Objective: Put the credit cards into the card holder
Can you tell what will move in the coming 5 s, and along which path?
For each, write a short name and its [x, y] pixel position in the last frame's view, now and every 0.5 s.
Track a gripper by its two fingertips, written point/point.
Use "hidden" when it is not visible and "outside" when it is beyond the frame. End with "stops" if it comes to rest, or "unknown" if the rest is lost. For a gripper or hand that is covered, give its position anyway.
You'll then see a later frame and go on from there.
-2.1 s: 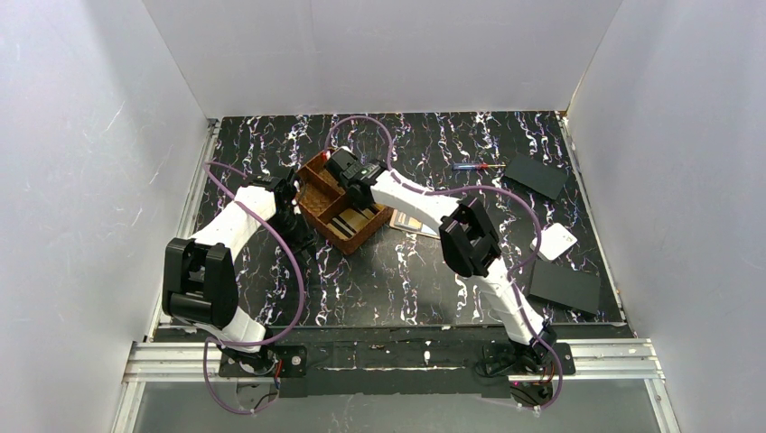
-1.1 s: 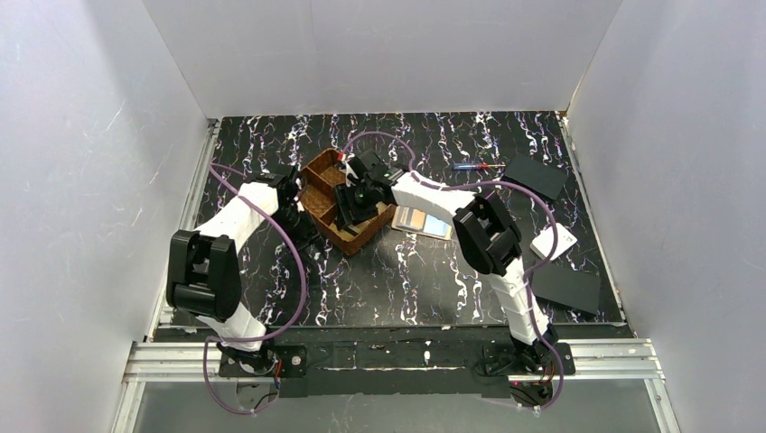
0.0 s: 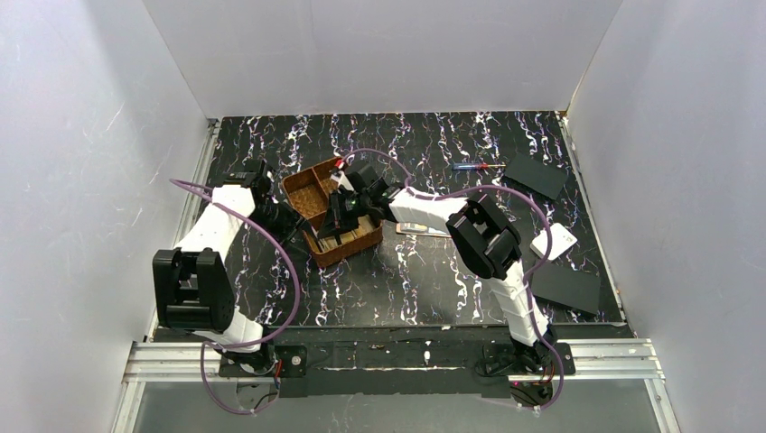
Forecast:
brown woven basket: [332, 212] [332, 212] [329, 210] [321, 208] [316, 207] [317, 207] [325, 214] stops
orange credit card: [334, 240] [333, 240] [327, 238] [318, 235] [316, 236] [316, 234] [324, 241] [328, 245] stops
robot's right gripper: [318, 235]/[320, 235] [322, 234]/[330, 235] [321, 238]/[330, 238] [313, 237]/[314, 237] [307, 227]/[310, 228] [315, 231]/[323, 232] [322, 237]/[336, 237] [316, 246]/[325, 245] [318, 243]/[320, 244] [310, 251]/[314, 252] [318, 250]/[319, 250]

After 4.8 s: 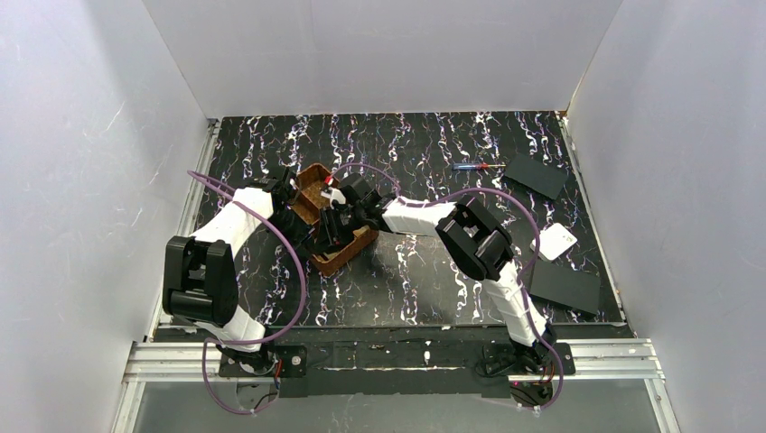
orange credit card: [332, 248] [330, 242] [330, 210] [352, 192] [413, 197] [432, 207] [437, 218] [436, 220] [430, 217] [426, 213] [420, 212]
robot's left gripper: [314, 257]/[315, 257] [310, 256]/[311, 256] [296, 260]/[300, 257] [289, 244]/[308, 231] [339, 223]/[364, 217] [401, 217]/[421, 216] [427, 207]/[432, 207] [417, 214]/[420, 214] [417, 214]/[419, 214] [417, 215]/[419, 215] [405, 211]/[407, 210]
robot's right gripper: [312, 254]/[319, 254] [318, 243]/[318, 243] [334, 203]/[334, 203] [361, 192]/[361, 192] [430, 192]/[430, 192] [448, 208]/[448, 208] [445, 211]/[445, 211] [444, 218]/[444, 218] [442, 221]/[442, 221] [434, 213]/[434, 213] [433, 210]/[433, 210]

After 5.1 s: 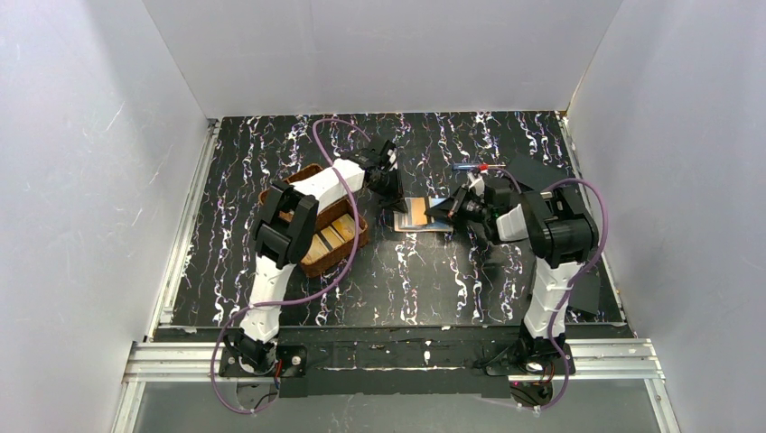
robot's left gripper: [404, 211]/[406, 211] [405, 211]/[406, 211] [405, 211]/[405, 211] [392, 211]/[394, 211] [393, 220]/[393, 220] [394, 221]/[395, 221] [394, 222]/[401, 221] [348, 208]/[369, 200] [272, 256]/[296, 241] [287, 258]/[299, 241] [290, 265]/[300, 248]
robot's right gripper: [426, 212]/[426, 212] [427, 207]/[437, 210] [422, 211]/[424, 211] [418, 214]/[422, 215] [417, 214]/[421, 217] [414, 215]/[420, 219] [414, 212]/[433, 218] [407, 193]/[432, 193] [318, 208]/[335, 206] [308, 234]/[319, 234] [308, 243]/[319, 243]

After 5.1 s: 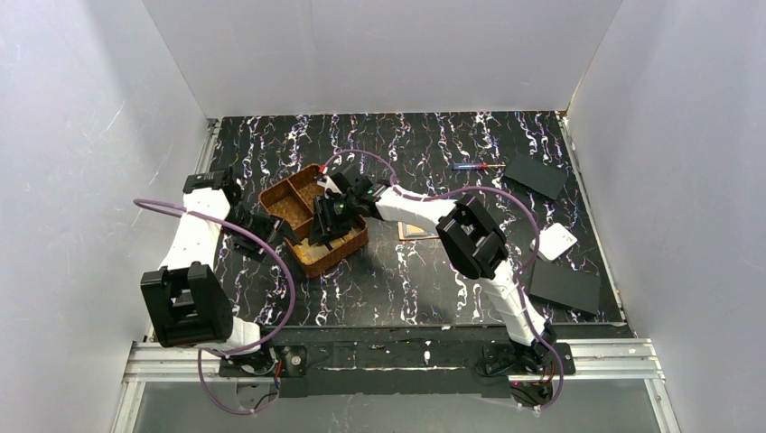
robot's left gripper: [290, 265]/[300, 248] [292, 267]/[302, 249] [297, 261]/[304, 247] [298, 259]/[302, 252] [298, 262]/[300, 259] [296, 264]/[298, 262] [295, 265]/[296, 263] [295, 266]/[296, 265] [298, 267]/[299, 265] [296, 268]/[300, 265] [278, 245]/[295, 229]
robot's right gripper: [309, 242]/[319, 242] [304, 241]/[316, 240] [305, 245]/[318, 242] [304, 249]/[314, 246] [303, 250]/[307, 249] [301, 250]/[303, 250] [299, 252]/[303, 252] [300, 255]/[302, 254] [297, 265]/[301, 263] [306, 260]/[306, 259] [311, 238]/[311, 238]

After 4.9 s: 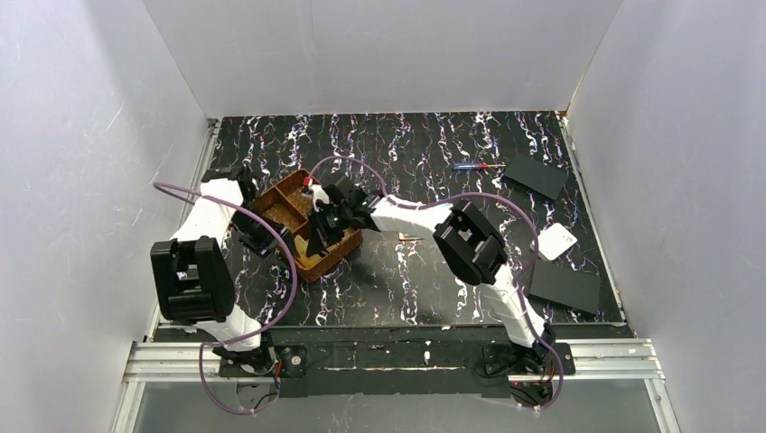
orange credit card: [303, 245] [350, 203] [387, 185] [407, 191] [419, 198] [420, 215] [420, 220] [423, 218] [427, 216] [431, 216] [434, 216]
robot's left gripper: [290, 269]/[298, 260] [287, 227]/[307, 208] [366, 211]/[380, 194] [401, 194]/[407, 183] [413, 183]/[413, 183] [423, 210]/[423, 210] [421, 216]/[421, 216] [421, 222]/[421, 222] [424, 220]/[424, 220] [429, 216]/[429, 216] [432, 218]/[432, 218]
robot's right gripper: [308, 253]/[308, 253] [328, 210]/[328, 210] [400, 190]/[400, 190] [411, 183]/[411, 183] [418, 184]/[418, 184] [449, 203]/[458, 212] [450, 223]/[452, 224] [450, 227]/[452, 228] [450, 226]/[452, 227] [450, 224]/[454, 226] [456, 217]/[464, 220]

